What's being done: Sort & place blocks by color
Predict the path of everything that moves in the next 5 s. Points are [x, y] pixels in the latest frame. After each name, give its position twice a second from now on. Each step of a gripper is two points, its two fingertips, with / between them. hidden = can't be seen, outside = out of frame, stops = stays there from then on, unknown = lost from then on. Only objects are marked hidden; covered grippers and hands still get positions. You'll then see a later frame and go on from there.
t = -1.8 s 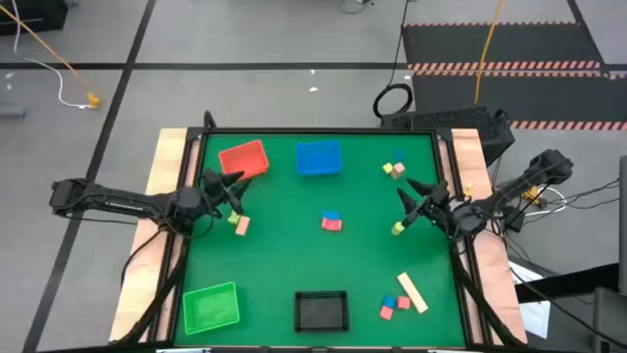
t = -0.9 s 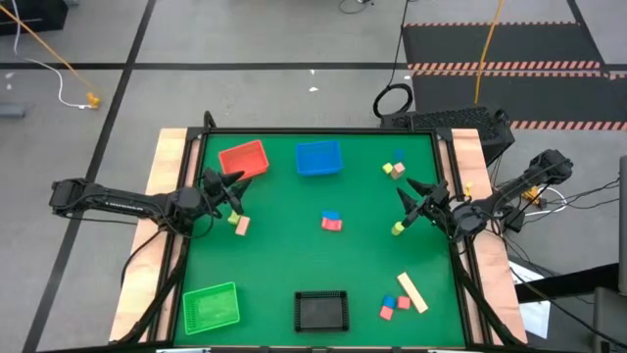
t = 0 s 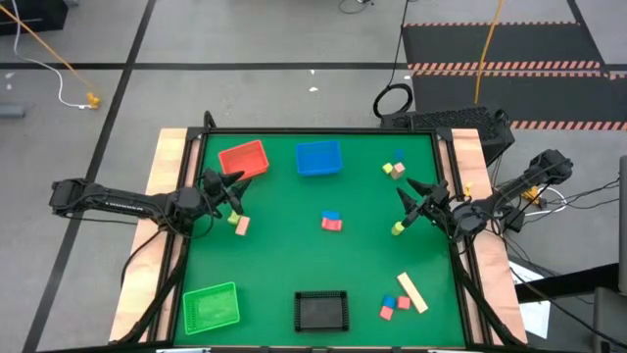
robot's left gripper: [245, 173]/[252, 180] [245, 173]/[252, 180] [245, 173]/[252, 180] [245, 173]/[252, 180] [245, 173]/[252, 180] [245, 173]/[251, 179] [242, 163]/[247, 168] [241, 162]/[246, 166] [243, 164]/[245, 172] [241, 160]/[244, 168] [256, 160]/[261, 169]
robot's right gripper: [398, 189]/[407, 181] [398, 189]/[407, 181] [398, 189]/[407, 181] [399, 188]/[406, 181] [400, 187]/[406, 181] [400, 186]/[407, 180] [402, 184]/[409, 177] [408, 173]/[418, 165] [414, 159]/[426, 151] [397, 153]/[409, 143] [392, 133]/[406, 127]

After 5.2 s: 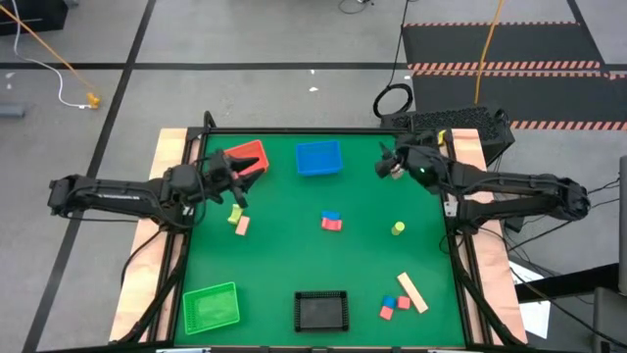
plain wooden block: [398, 171] [398, 171] [398, 171] hidden hidden hidden [315, 173] [314, 173] [311, 174] [308, 175] [282, 151]
robot's left gripper: [260, 159]/[265, 169] [259, 151]/[265, 159] [257, 154]/[264, 161] [257, 154]/[264, 161] [259, 157]/[266, 164] [286, 168]/[291, 179] [303, 173]/[308, 185] [309, 164]/[314, 174] [310, 169]/[314, 179] [310, 173]/[314, 181] [273, 144]/[278, 150]
robot's right gripper: [381, 141]/[392, 134] [385, 160]/[396, 155] [384, 167]/[400, 160] [387, 170]/[401, 164] [390, 168]/[395, 165] [352, 150]/[356, 147] [321, 169]/[322, 165] [312, 173]/[313, 169] [311, 179]/[312, 175] [311, 180]/[315, 170] [345, 154]/[357, 147]

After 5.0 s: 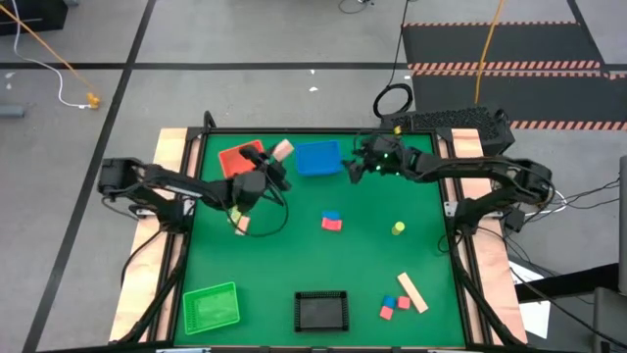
plain wooden block: [282, 151] hidden hidden hidden hidden hidden hidden [229, 155] stops
small blue block: hidden hidden hidden hidden hidden hidden hidden [352, 148] [337, 149] [327, 153] [325, 159]
robot's left gripper: [275, 145]/[281, 151] [239, 159]/[245, 164] [226, 157]/[238, 163] [232, 155]/[241, 160] [244, 151]/[251, 155] [248, 152]/[255, 157] [256, 156]/[262, 162] [285, 167]/[288, 175] [289, 170]/[293, 178] [291, 176]/[293, 184] [289, 179]/[291, 187]
robot's right gripper: [342, 157]/[353, 149] [374, 143]/[389, 142] [377, 142]/[392, 142] [387, 148]/[402, 150] [393, 147]/[408, 149] [395, 152]/[405, 153] [389, 151]/[396, 151] [350, 142]/[354, 140] [331, 149]/[335, 147] [321, 153]/[327, 147] [324, 161]/[336, 147]

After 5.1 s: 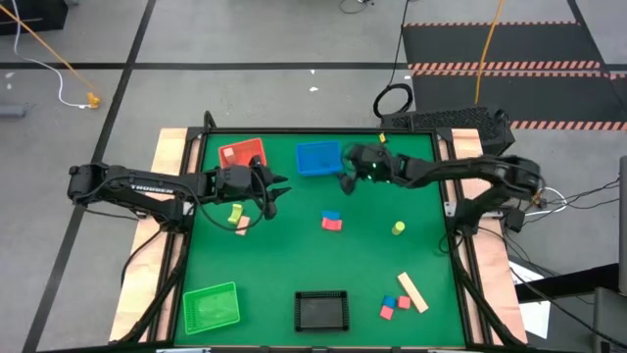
yellow-green cylinder: [398, 228] [398, 228] hidden hidden hidden [338, 209] [329, 211] [323, 208] [316, 209] [309, 210] [295, 235]
robot's left gripper: [288, 180]/[290, 188] [288, 181]/[290, 189] [288, 183]/[291, 191] [288, 183]/[291, 191] [289, 192]/[292, 200] [309, 216]/[309, 226] [310, 206]/[311, 222] [310, 199]/[313, 220] [311, 197]/[313, 214] [311, 202]/[312, 212] [304, 221]/[305, 230]
robot's right gripper: [332, 173]/[344, 159] [374, 217]/[384, 200] [392, 227]/[405, 212] [395, 230]/[402, 223] [360, 223]/[364, 219] [333, 211]/[333, 206] [327, 212]/[327, 207] [318, 209]/[319, 204] [305, 213]/[306, 208] [303, 218]/[304, 211] [330, 226]/[333, 210]

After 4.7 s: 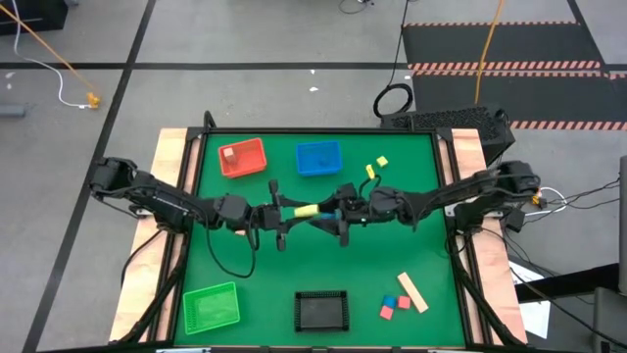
yellow-green cylinder: [307, 211] [288, 251] [253, 287] [230, 304] [223, 312] [223, 314] [220, 303] [218, 296] stops
red arch block: hidden [332, 225] [332, 225] [332, 225] [332, 225] [332, 225] [332, 225] [332, 225] [331, 224] [329, 230] [329, 258]
robot's left gripper: [310, 206]/[312, 215] [295, 242]/[296, 250] [256, 290]/[253, 298] [214, 308]/[211, 316] [213, 299]/[212, 316] [226, 314]/[216, 330] [252, 280]/[243, 300] [263, 259]/[259, 278] [267, 251]/[265, 269] [270, 241]/[270, 259] [272, 232]/[274, 249]
robot's right gripper: [310, 223]/[310, 210] [335, 230]/[338, 216] [340, 227]/[346, 215] [343, 229]/[347, 216] [342, 228]/[346, 215] [339, 229]/[343, 214] [335, 232]/[338, 216] [335, 233]/[339, 217] [333, 228]/[335, 221] [330, 229]/[331, 223] [331, 265]/[330, 259]

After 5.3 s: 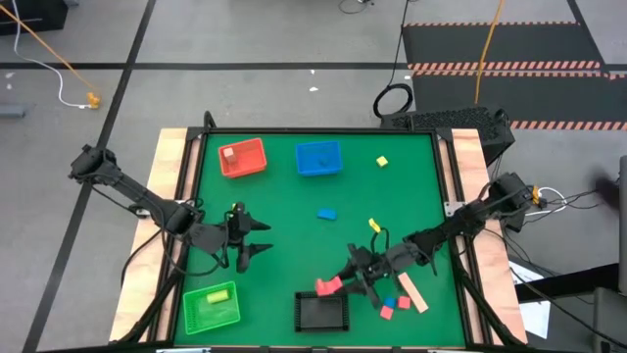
red arch block: [329, 286] [325, 310] [318, 311] [315, 304] stops
yellow-green arch block: [235, 214] hidden [235, 214] [235, 214] [236, 214] [238, 213] [247, 214] [266, 231] [269, 276] [239, 315] [214, 329]
robot's left gripper: [271, 229]/[273, 246] [265, 228]/[269, 244] [233, 212]/[244, 222] [225, 211]/[238, 217] [229, 215]/[242, 220] [231, 214]/[238, 217] [241, 215]/[248, 218] [268, 223]/[272, 229] [272, 276]/[272, 282] [231, 320]/[234, 323] [210, 327]/[215, 330]
robot's right gripper: [334, 290]/[332, 283] [331, 314]/[328, 306] [331, 317]/[326, 301] [330, 316]/[324, 298] [328, 313]/[322, 294] [328, 313]/[323, 294] [328, 313]/[323, 294] [326, 309]/[321, 290] [318, 290]/[314, 272] [314, 269]/[314, 252] [311, 249]/[314, 232]

